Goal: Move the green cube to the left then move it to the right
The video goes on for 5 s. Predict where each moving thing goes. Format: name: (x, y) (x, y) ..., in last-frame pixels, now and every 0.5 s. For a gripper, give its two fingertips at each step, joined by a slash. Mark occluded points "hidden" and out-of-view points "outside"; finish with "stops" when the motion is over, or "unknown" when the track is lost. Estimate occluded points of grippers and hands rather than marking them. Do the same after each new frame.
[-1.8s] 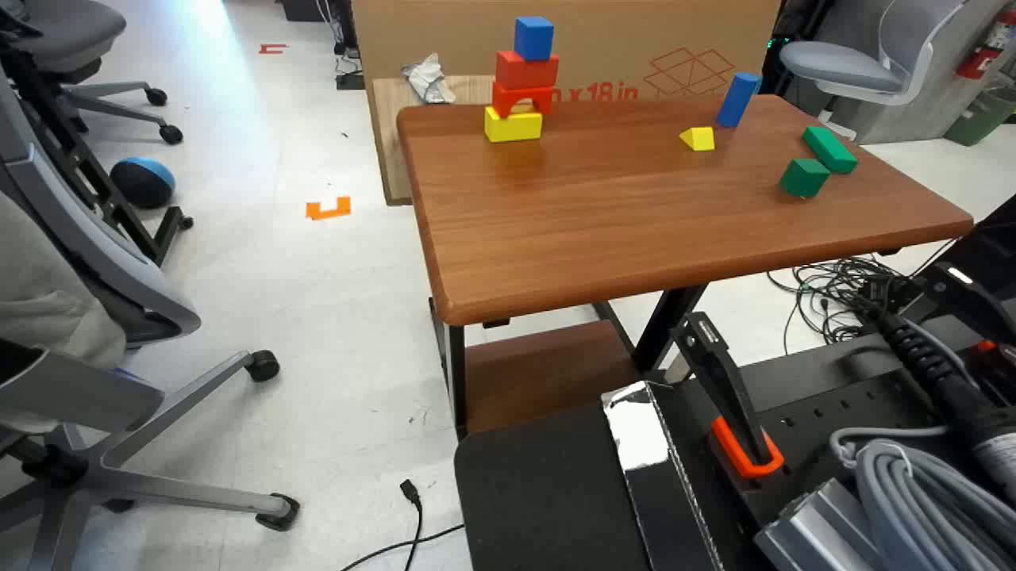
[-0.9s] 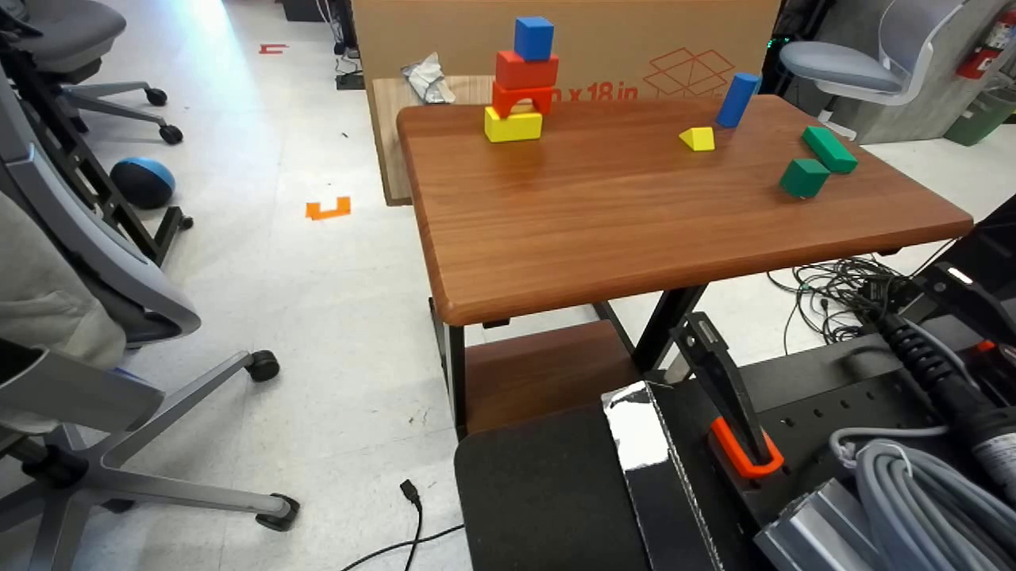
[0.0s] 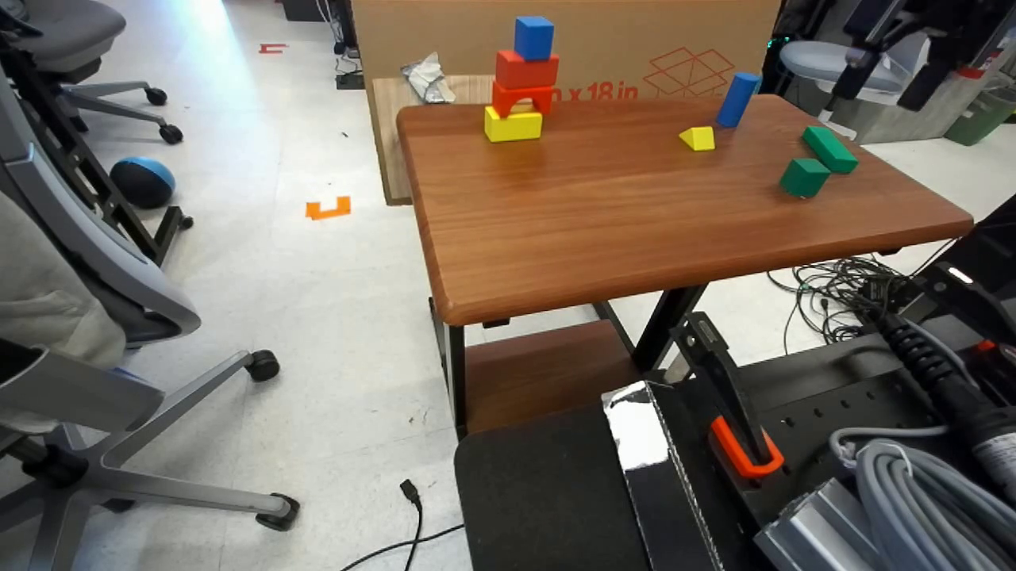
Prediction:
green cube: (803, 178) (803, 178) (803, 178) (805, 178) (810, 174) (808, 144) (762, 99) (704, 151) (667, 183) (659, 188) (659, 187)
gripper: (904, 111)/(843, 103) (881, 138)/(818, 139) (868, 158)/(804, 163) (848, 173)/(791, 181) (827, 182)/(804, 186) (821, 150)/(798, 154) (766, 103)/(743, 108) (709, 159)/(686, 165) (678, 195)/(656, 203) (679, 183)/(633, 199) (716, 120)/(651, 140)

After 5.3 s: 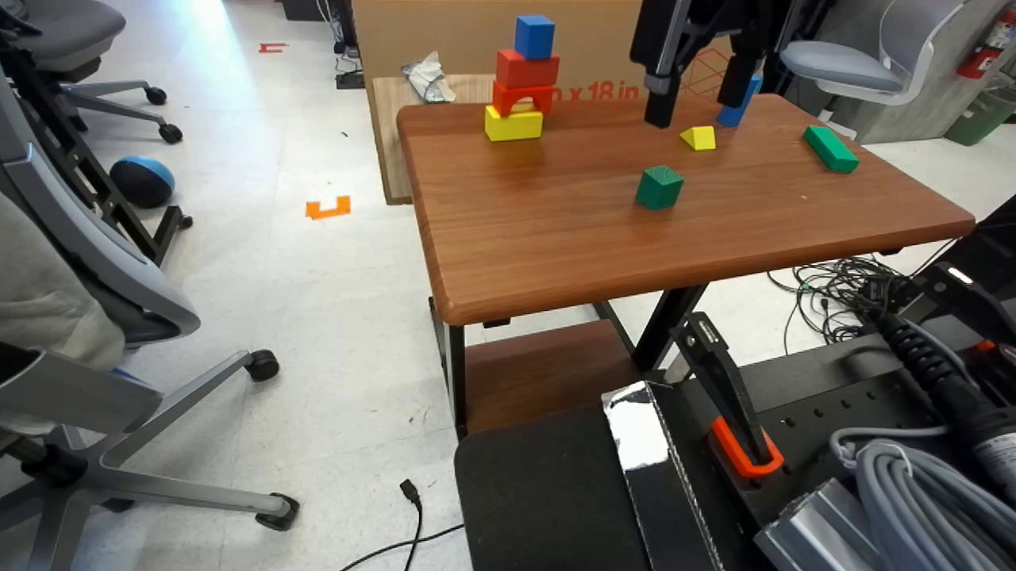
green cube: (659, 187) (659, 187) (659, 187) (666, 186) (736, 158) (779, 144) (804, 146) (809, 165) (803, 177) stops
gripper: (725, 107)/(659, 127) (724, 145)/(659, 169) (705, 180)/(648, 203) (680, 186)/(658, 196) (749, 160)/(730, 168) (804, 146)/(785, 150) (818, 148)/(798, 152) (826, 172)/(805, 175) (816, 180)/(795, 182) stops

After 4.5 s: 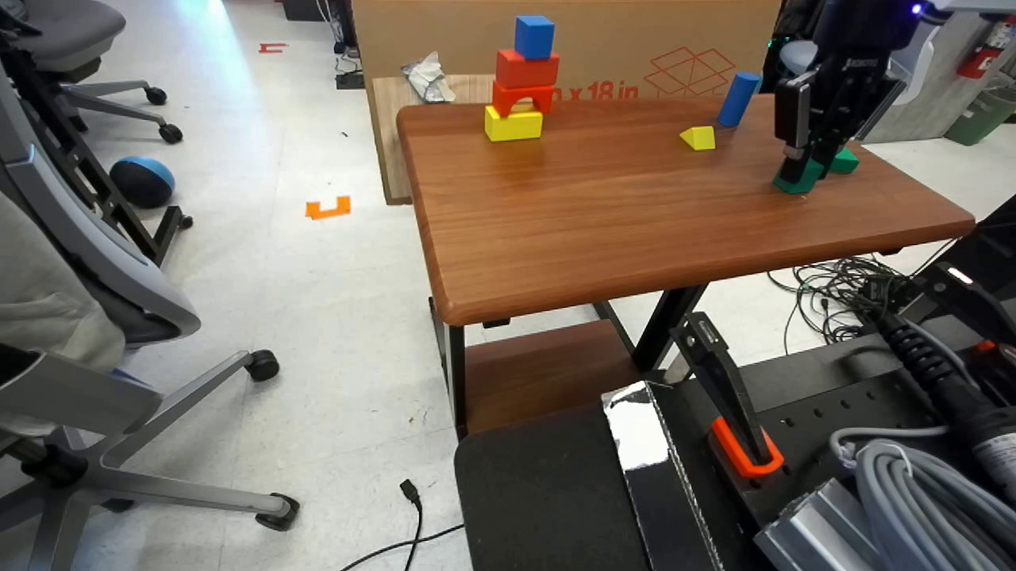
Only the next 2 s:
gripper: (812, 179)/(791, 183) (811, 178)/(790, 183) (813, 178)/(792, 183) (821, 187)/(793, 195) (837, 193)/(777, 209)

